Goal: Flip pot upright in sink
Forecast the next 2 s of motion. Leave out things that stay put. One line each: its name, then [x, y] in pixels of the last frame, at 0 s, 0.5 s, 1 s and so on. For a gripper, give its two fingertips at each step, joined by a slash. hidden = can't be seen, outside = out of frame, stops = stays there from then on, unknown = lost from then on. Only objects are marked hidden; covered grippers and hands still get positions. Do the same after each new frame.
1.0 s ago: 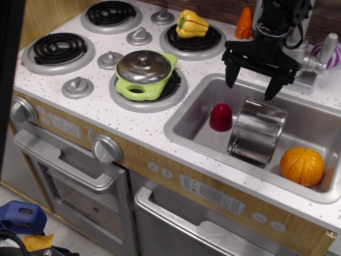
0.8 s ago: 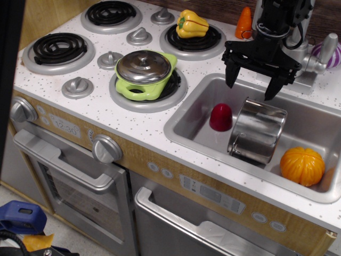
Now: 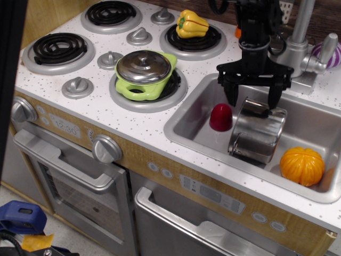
silver metal pot: [258, 132] [261, 132] [265, 133] [260, 133] [255, 133]
black robot gripper: [233, 106]/[272, 109] [238, 104]/[275, 98] [248, 114]/[287, 105] [249, 118]/[285, 112] [250, 122]/[283, 119]

